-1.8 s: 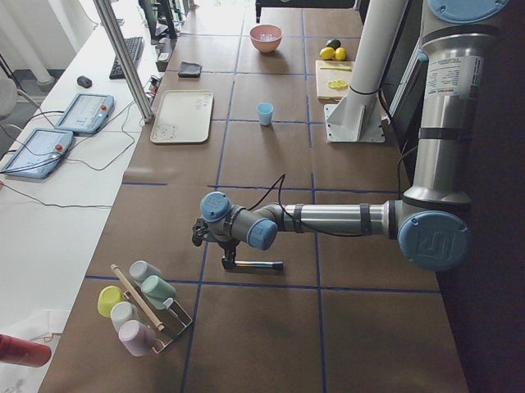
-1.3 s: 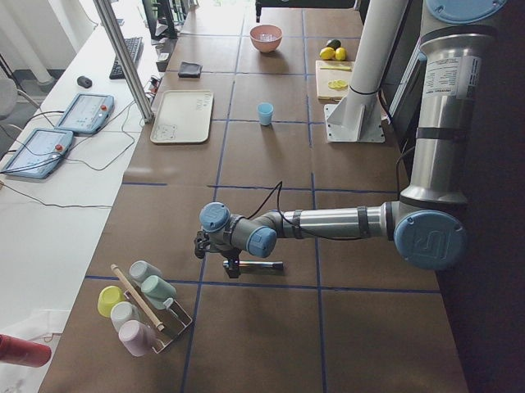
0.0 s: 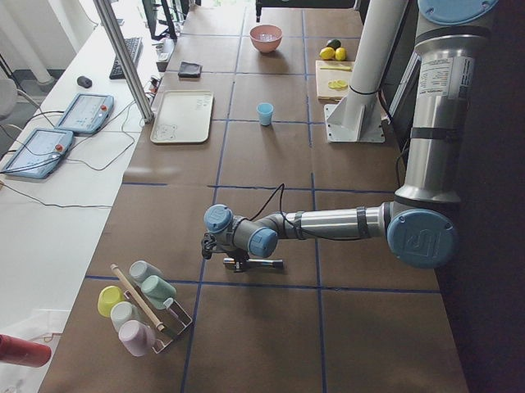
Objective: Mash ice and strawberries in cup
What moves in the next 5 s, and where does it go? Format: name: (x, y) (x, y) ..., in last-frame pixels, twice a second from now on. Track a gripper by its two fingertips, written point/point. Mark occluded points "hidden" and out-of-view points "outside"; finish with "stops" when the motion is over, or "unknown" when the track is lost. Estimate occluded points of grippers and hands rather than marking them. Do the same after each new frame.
steel muddler with black tip: (253, 264) (255, 204) (257, 144) (258, 105) (258, 88) (259, 87) (260, 89) (261, 92) (262, 93) (262, 86) (257, 81)
robot's left gripper: (246, 262)/(246, 255) (237, 211)/(238, 204) (242, 139)/(245, 133) (253, 96)/(257, 92) (252, 82)/(256, 78) (249, 83)/(253, 80) (254, 84)/(258, 81) (256, 87)/(260, 83) (256, 88)/(260, 85) (257, 85)/(261, 82) (253, 72)/(258, 69)

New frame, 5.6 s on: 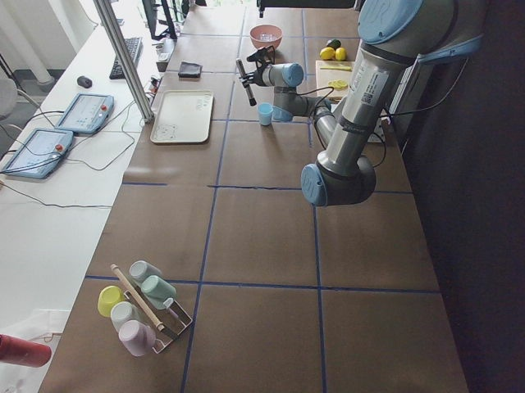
steel muddler with black tip: (246, 82) (248, 129) (250, 177) (252, 219) (257, 238) (259, 250) (257, 254) (257, 258) (258, 262) (259, 266) (259, 269)
robot's left gripper: (240, 80)/(245, 77) (223, 116)/(227, 113) (228, 174)/(232, 169) (252, 234)/(253, 228) (256, 250)/(257, 243) (250, 255)/(251, 249) (250, 260)/(251, 254) (252, 262)/(253, 256) (254, 264)/(255, 256) (248, 249)/(252, 229) (247, 220)/(255, 198)

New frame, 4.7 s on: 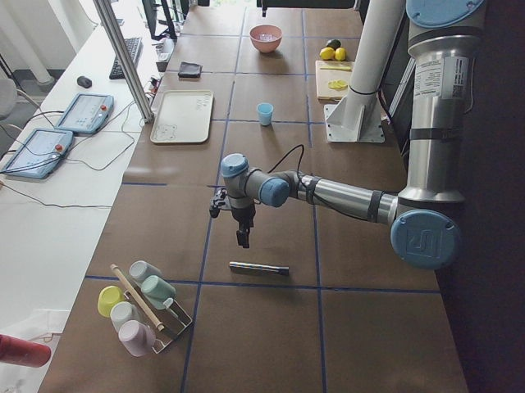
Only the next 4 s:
robot's left gripper: (248, 229)/(253, 209) (245, 223)/(253, 199) (245, 230)/(255, 204) (248, 242)/(258, 215) (246, 251)/(255, 224) (244, 251)/(254, 224) (241, 246)/(252, 219) (243, 241)/(253, 214) (249, 246)/(257, 219)
robot's right gripper: (266, 19)/(265, 13) (271, 9)/(269, 2) (275, 6)/outside (279, 4)/outside (278, 2)/outside stops

